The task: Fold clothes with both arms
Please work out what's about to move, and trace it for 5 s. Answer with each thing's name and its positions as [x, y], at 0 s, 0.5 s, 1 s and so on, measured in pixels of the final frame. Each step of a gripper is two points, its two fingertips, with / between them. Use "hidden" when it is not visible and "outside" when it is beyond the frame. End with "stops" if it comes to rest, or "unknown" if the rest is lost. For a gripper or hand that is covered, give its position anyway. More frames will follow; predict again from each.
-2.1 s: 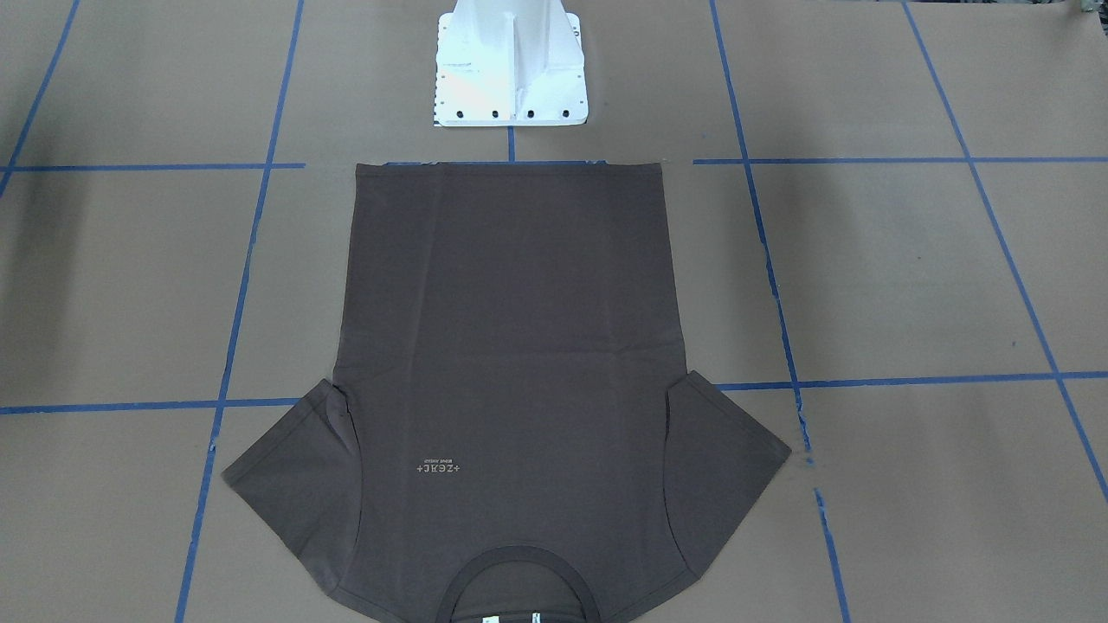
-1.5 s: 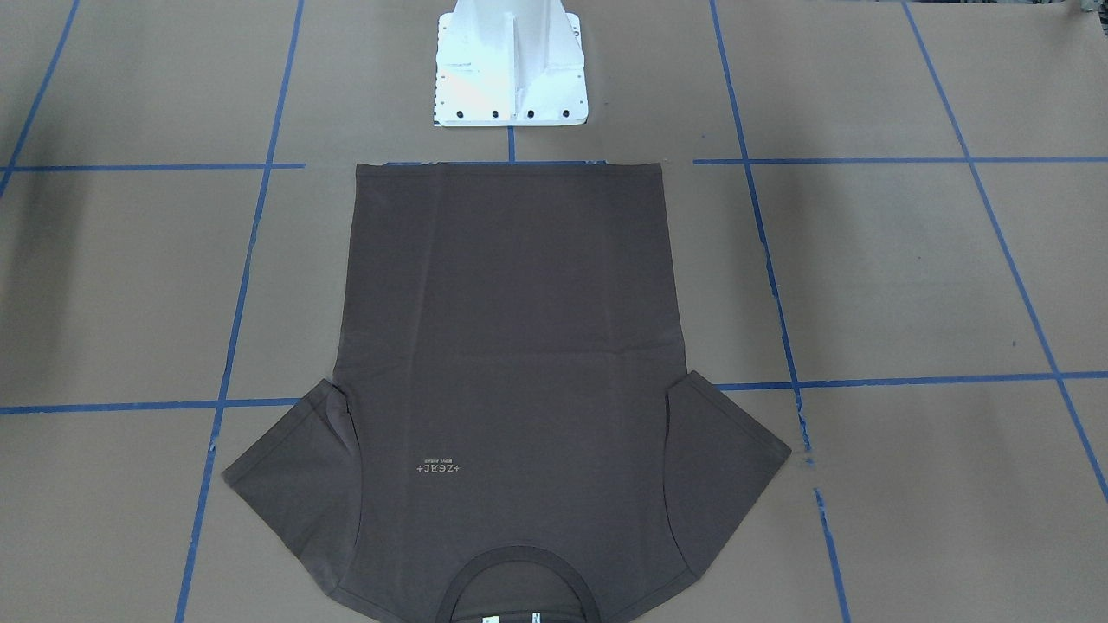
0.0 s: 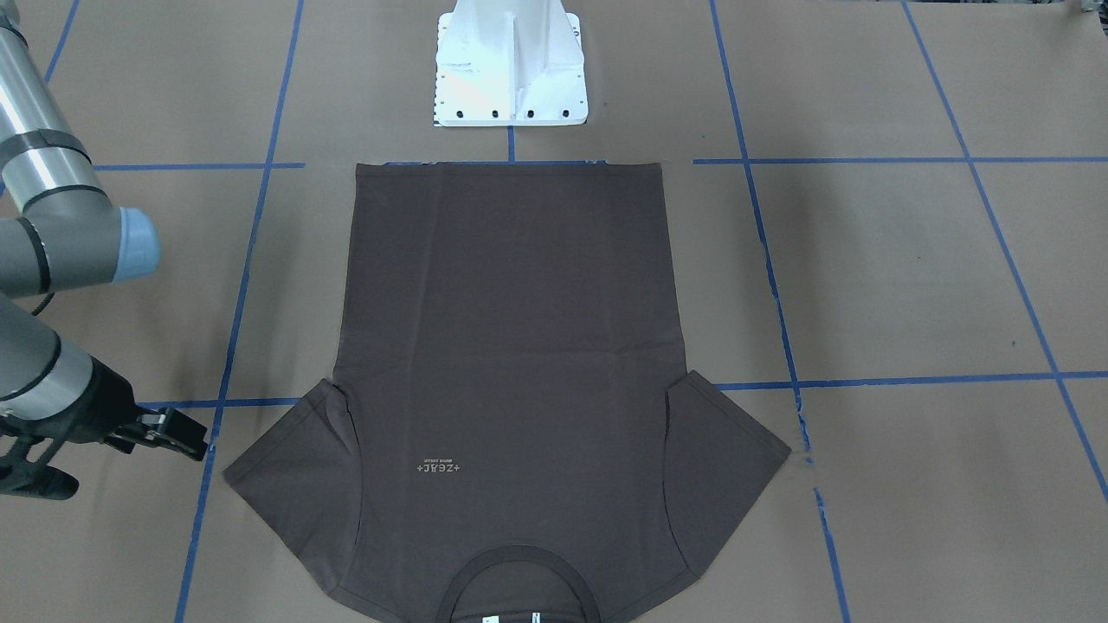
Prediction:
robot's left gripper: outside outside outside outside outside outside outside outside outside/[1072, 257] [894, 343]/[836, 335] [824, 416]/[768, 416]
robot's right gripper: [200, 450]/[134, 444] [255, 470]/[199, 460] [257, 477]/[216, 469] [251, 481]/[216, 474] [240, 480]/[232, 479] [312, 481]/[311, 480] [391, 481]/[390, 481] [433, 471]/[425, 469] [457, 424]/[403, 418] [400, 377]/[344, 373] [361, 342]/[307, 340]

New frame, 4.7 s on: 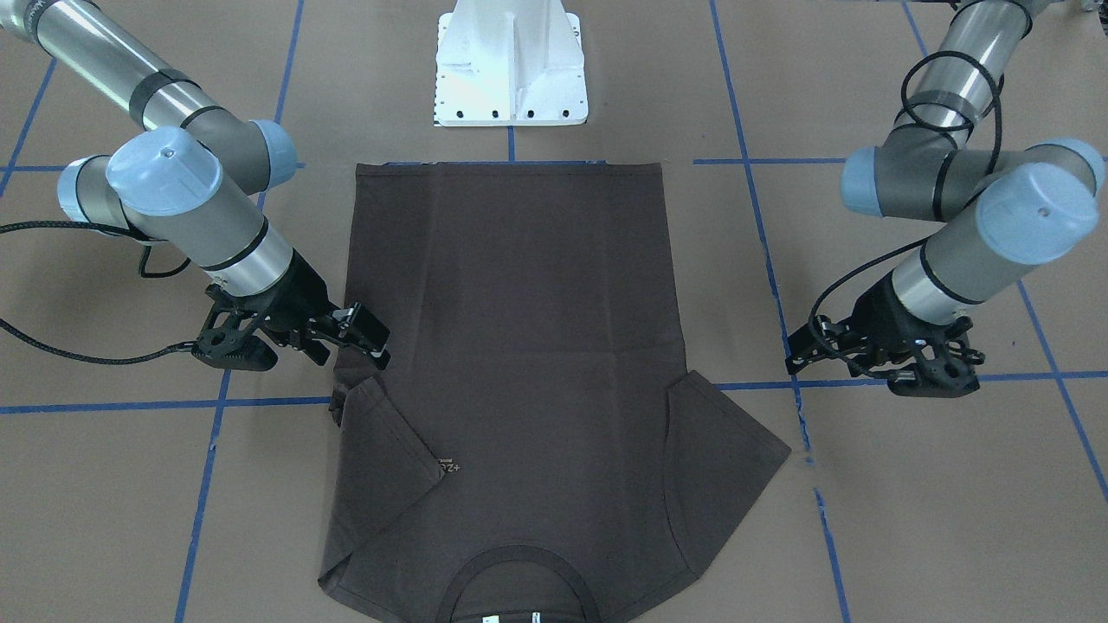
robot's left gripper: [851, 369]/[793, 366] [817, 430]/[764, 430] [797, 444]/[753, 445] [796, 450]/[762, 451] [776, 453]/[775, 453] [726, 452]/[725, 452] [660, 440]/[659, 440] [649, 461]/[648, 461] [643, 447]/[623, 448] [666, 337]/[612, 329] [648, 225]/[603, 212]
robot's right gripper: [386, 366]/[330, 362] [357, 336]/[303, 334] [357, 332]/[303, 332] [357, 333]/[302, 332] [355, 334]/[301, 333] [355, 334]/[301, 333] [353, 336]/[299, 334] [348, 336]/[294, 334] [348, 336]/[295, 334] [386, 307]/[336, 300] [421, 206]/[375, 195]

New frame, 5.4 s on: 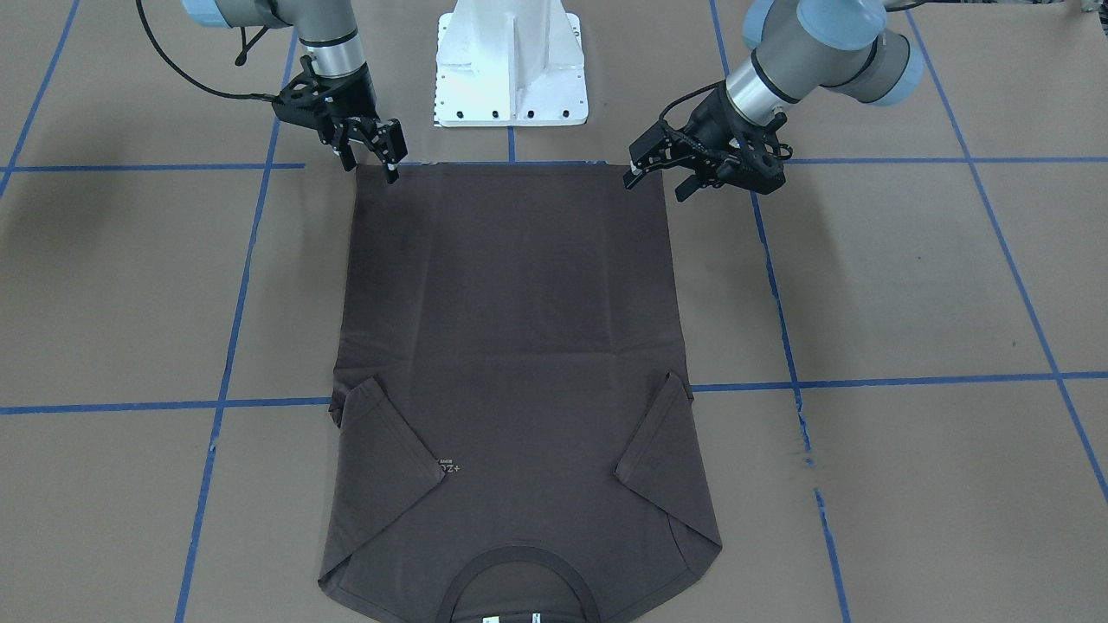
robot's left gripper: [673, 199]/[626, 186] [668, 194]/[621, 181] [667, 193]/[620, 179] [667, 192]/[620, 178] [662, 186]/[617, 177] [649, 183]/[605, 185] [669, 177]/[629, 185] [665, 176]/[633, 184] stops
robot's right gripper: [394, 182]/[354, 171] [380, 180]/[347, 167] [378, 176]/[352, 165] [369, 174]/[356, 169] [363, 168]/[362, 168] [362, 156]/[361, 156] stops

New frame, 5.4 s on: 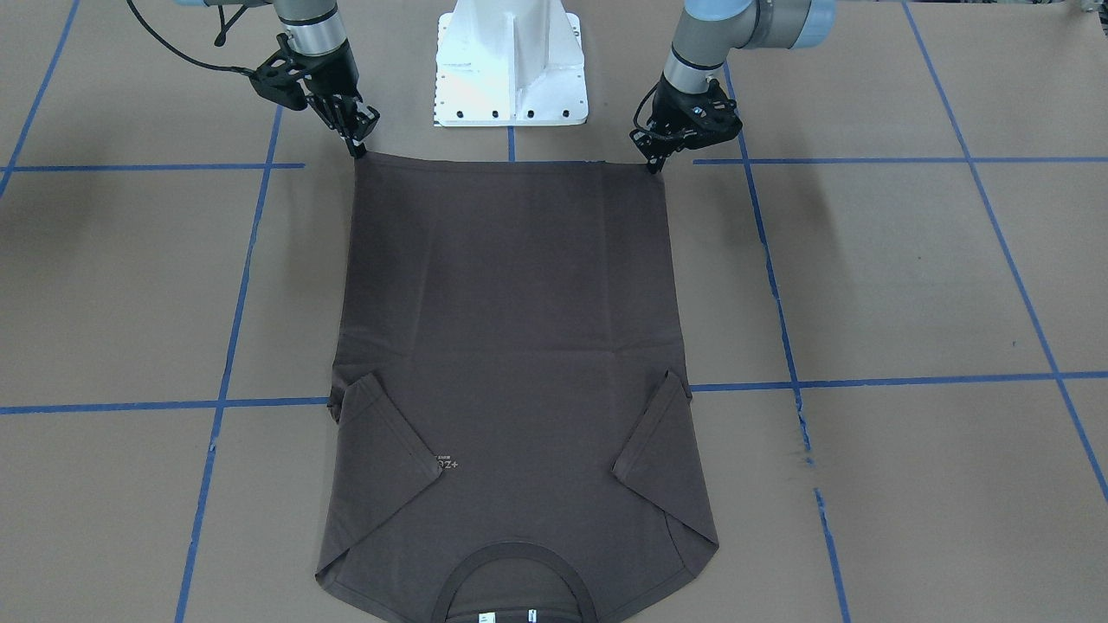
dark brown T-shirt: [512, 401] [516, 378] [519, 355] [523, 360] [527, 391] [530, 409] [534, 419] [537, 428] stops
robot's left gripper: [651, 171]/[650, 171] [641, 134]/[640, 135] [640, 98]/[639, 98] [636, 183]/[635, 183] [668, 314]/[666, 314] [718, 423]/[717, 424] [729, 463]/[727, 463] [740, 471]/[738, 471] [748, 471]/[742, 472] [759, 456]/[716, 461] [742, 444]/[698, 447]
robot's right gripper: [360, 156]/[360, 156] [355, 140]/[354, 140] [354, 118]/[353, 118] [379, 209]/[379, 209] [359, 352]/[358, 352] [349, 439]/[348, 438] [341, 486]/[340, 485] [339, 499]/[338, 498] [348, 501]/[347, 500] [378, 489]/[343, 464] [389, 382]/[353, 357]

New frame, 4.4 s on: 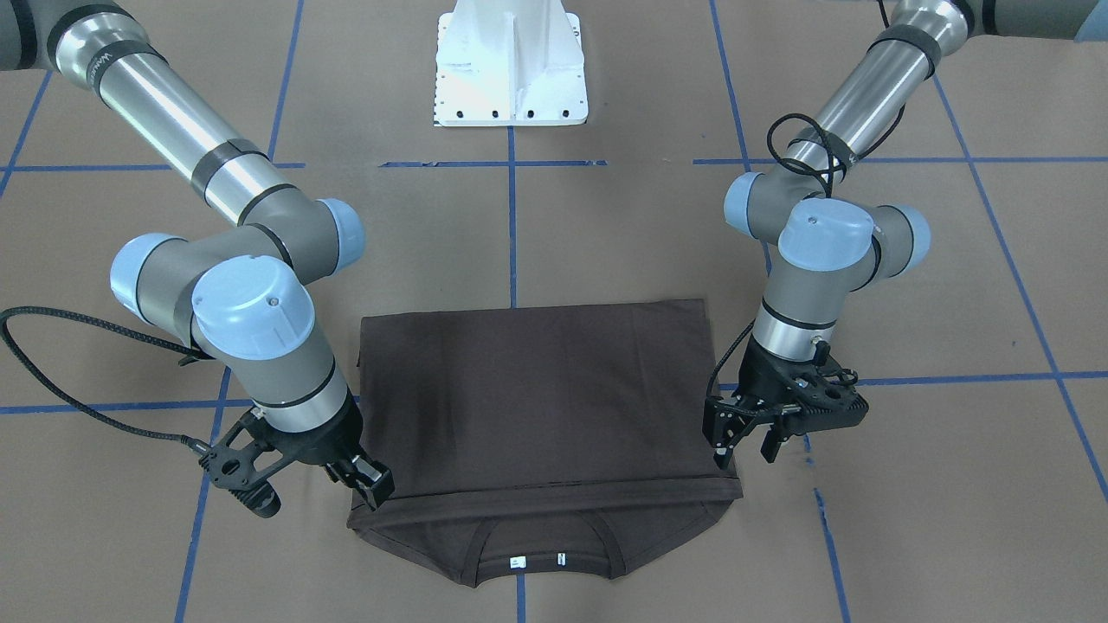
dark brown T-shirt: [540, 433] [540, 433] [540, 433] [540, 433] [528, 417] [498, 379] [463, 307] [438, 244] stops
robot's left gripper: [761, 460]/[724, 465] [742, 444]/[697, 447] [744, 447]/[699, 449] [742, 447]/[697, 450] [743, 448]/[698, 450] [743, 447]/[698, 449] [715, 420]/[666, 417] [672, 327]/[616, 311] [664, 275]/[610, 265] [653, 258]/[604, 260] [638, 250]/[601, 252]
robot's right gripper: [372, 501]/[345, 480] [387, 398]/[351, 372] [385, 350]/[350, 326] [386, 339]/[353, 317] [375, 333]/[364, 325] [365, 300]/[364, 299] [366, 141]/[365, 141] [387, 65]/[380, 63] [389, 92]/[354, 80] [342, 158]/[305, 138] [328, 176]/[292, 153]

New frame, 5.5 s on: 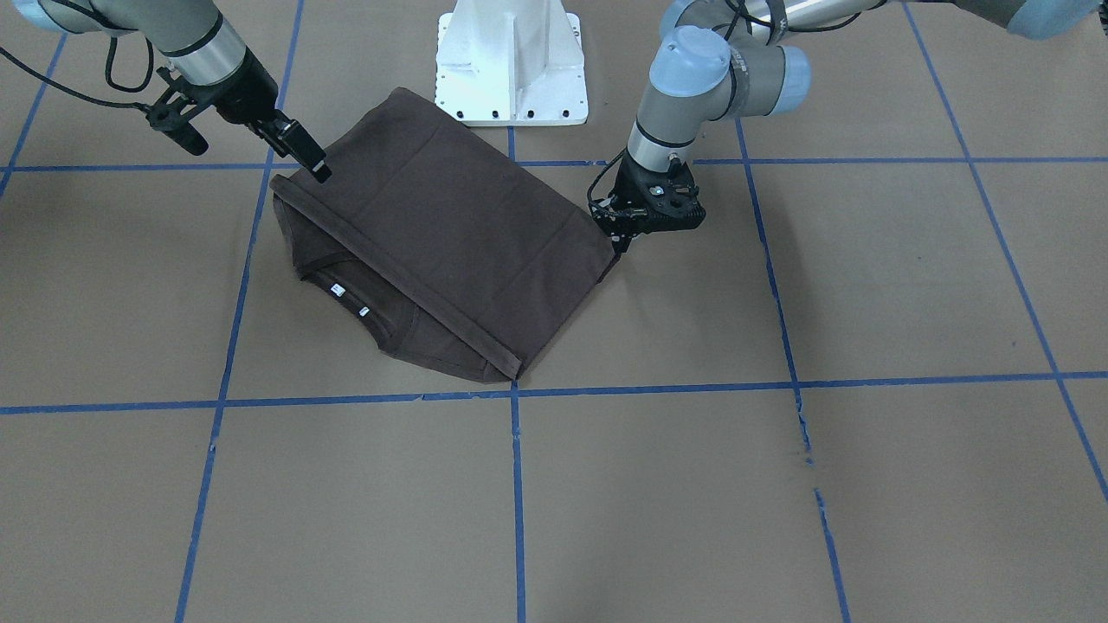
dark brown T-shirt: [438, 244] [446, 244] [454, 244] [481, 284] [513, 335] [526, 355] stops
robot's left gripper: [625, 249]/[608, 251] [637, 253]/[637, 253] [639, 250]/[639, 250] [652, 284]/[652, 284] [662, 424]/[661, 424] [664, 471]/[625, 473] [691, 382]/[648, 377] [699, 371]/[656, 366] stops
robot's right gripper: [326, 179]/[291, 156] [328, 178]/[292, 155] [328, 177]/[292, 155] [326, 178]/[290, 155] [322, 181]/[287, 158] [350, 188]/[315, 168] [448, 205]/[407, 187] [480, 200]/[426, 195] [466, 189]/[410, 198] [457, 188]/[403, 199] [442, 198]/[388, 209]

